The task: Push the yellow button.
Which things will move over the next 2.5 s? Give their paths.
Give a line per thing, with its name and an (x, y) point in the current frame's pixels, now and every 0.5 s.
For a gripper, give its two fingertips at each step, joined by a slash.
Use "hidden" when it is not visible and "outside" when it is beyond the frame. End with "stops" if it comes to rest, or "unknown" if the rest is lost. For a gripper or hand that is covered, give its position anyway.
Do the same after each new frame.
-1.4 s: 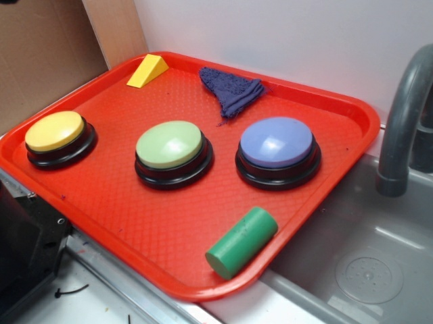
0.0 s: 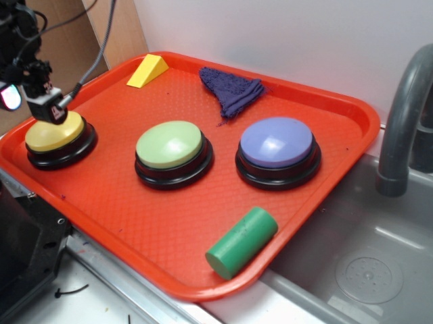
robot's right gripper: (15, 107)/(54, 117) (31, 127)/(68, 139) (25, 111)/(63, 124) (18, 75)/(56, 86) (21, 64)/(60, 76) (24, 59)/(62, 71)

